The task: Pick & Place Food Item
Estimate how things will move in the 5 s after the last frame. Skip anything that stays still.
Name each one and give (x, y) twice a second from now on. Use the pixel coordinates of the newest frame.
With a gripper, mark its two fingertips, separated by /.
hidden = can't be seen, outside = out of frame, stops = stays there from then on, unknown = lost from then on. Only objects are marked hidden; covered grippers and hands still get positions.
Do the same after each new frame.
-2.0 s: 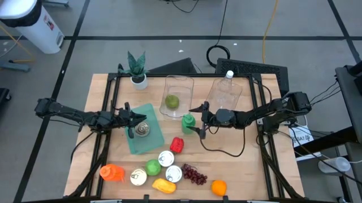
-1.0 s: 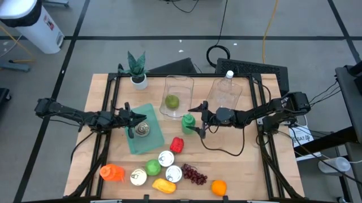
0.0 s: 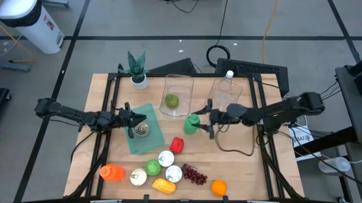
green bottle: (191, 124) (200, 118) (209, 111) (217, 107) (217, 108) stops
robot's right gripper: (191, 123)/(191, 113) (218, 113)/(218, 102) (216, 106)/(219, 97) (217, 107)/(220, 99) (216, 107)/(220, 100) (215, 108)/(221, 98) (214, 109)/(219, 97) (219, 127)/(219, 121) (218, 126)/(218, 125) (218, 126)/(218, 125) (227, 119)/(227, 119)

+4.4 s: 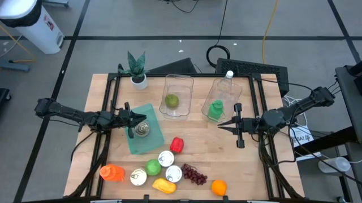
bunch of purple grapes: (194, 175) (194, 175) (194, 175) (194, 175) (194, 175) (194, 175) (194, 175) (194, 175) (196, 175) (194, 172) (183, 159)
robot's left gripper: (146, 116)/(147, 118) (146, 116)/(147, 118) (146, 115)/(146, 117) (146, 120)/(146, 122) (173, 134)/(173, 136) (193, 156)/(193, 162) (194, 167)/(190, 183) (192, 167)/(187, 183) (193, 160)/(190, 175) (194, 169)/(193, 174) (197, 171)/(196, 173)
robot's right gripper: (218, 126)/(218, 125) (225, 122)/(225, 122) (231, 120)/(231, 120) (226, 118)/(226, 118) (226, 113)/(226, 113) stops

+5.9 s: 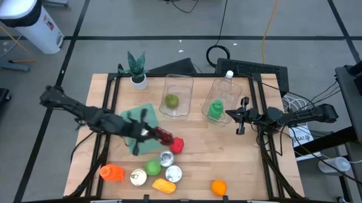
bunch of purple grapes: (163, 136) (151, 125) (149, 122) (151, 119) (164, 109) (176, 98) (177, 107) (175, 109) stops
robot's left gripper: (162, 133)/(162, 136) (144, 121)/(143, 123) (142, 118)/(142, 120) (142, 118)/(142, 120) (153, 110)/(154, 112) (177, 93)/(178, 95) (180, 103)/(181, 104) (179, 102)/(182, 107) (178, 96)/(184, 107) (150, 110)/(151, 117) (140, 110)/(140, 112)

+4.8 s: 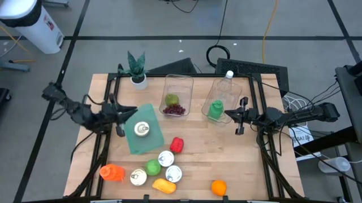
robot's left gripper: (138, 108)/(139, 110) (142, 105)/(142, 107) (140, 109)/(141, 111) (143, 108)/(143, 110) (146, 116)/(146, 118) (146, 115)/(146, 117) stops
robot's right gripper: (224, 112)/(224, 112) (224, 112)/(224, 112) (223, 113)/(223, 113) (223, 113)/(223, 113) (225, 111)/(225, 111) (223, 112)/(223, 112) (223, 112)/(223, 112) (223, 112)/(223, 112) (223, 116)/(223, 116) (211, 127)/(211, 127) (202, 138)/(202, 138)

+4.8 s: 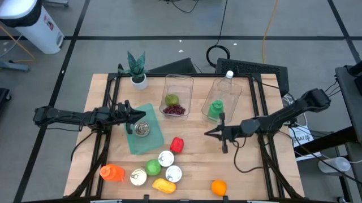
silver pull-tab can: (174, 174) (174, 174) (174, 174) (174, 174) (174, 174) (174, 169) (180, 163) (187, 156) (194, 150) stops
robot's right gripper: (204, 134)/(204, 134) (202, 138)/(202, 138) (200, 140)/(200, 140) (185, 154)/(185, 154) (173, 171)/(173, 171) (176, 167)/(176, 167) (187, 162)/(187, 162) (198, 147)/(198, 147) (194, 149)/(194, 149) (193, 159)/(193, 159) (198, 162)/(197, 154)

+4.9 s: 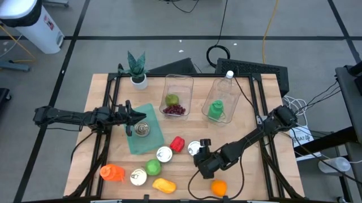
robot's left gripper: (146, 115)/(146, 116) (146, 115)/(146, 116) (146, 115)/(146, 116) (146, 115)/(146, 116) (146, 115)/(146, 116) (147, 125)/(146, 127) (164, 142)/(164, 144) (182, 147)/(178, 159) (191, 146)/(188, 160) (192, 141)/(190, 155) (191, 140)/(189, 153)
robot's right gripper: (197, 161)/(197, 155) (198, 158)/(198, 152) (198, 156)/(197, 151) (198, 150)/(198, 149) (196, 150)/(196, 150) (195, 150)/(195, 150) (195, 151)/(195, 151) (195, 152)/(195, 152) (194, 149)/(194, 149) (192, 148)/(192, 148) (191, 148)/(191, 148)

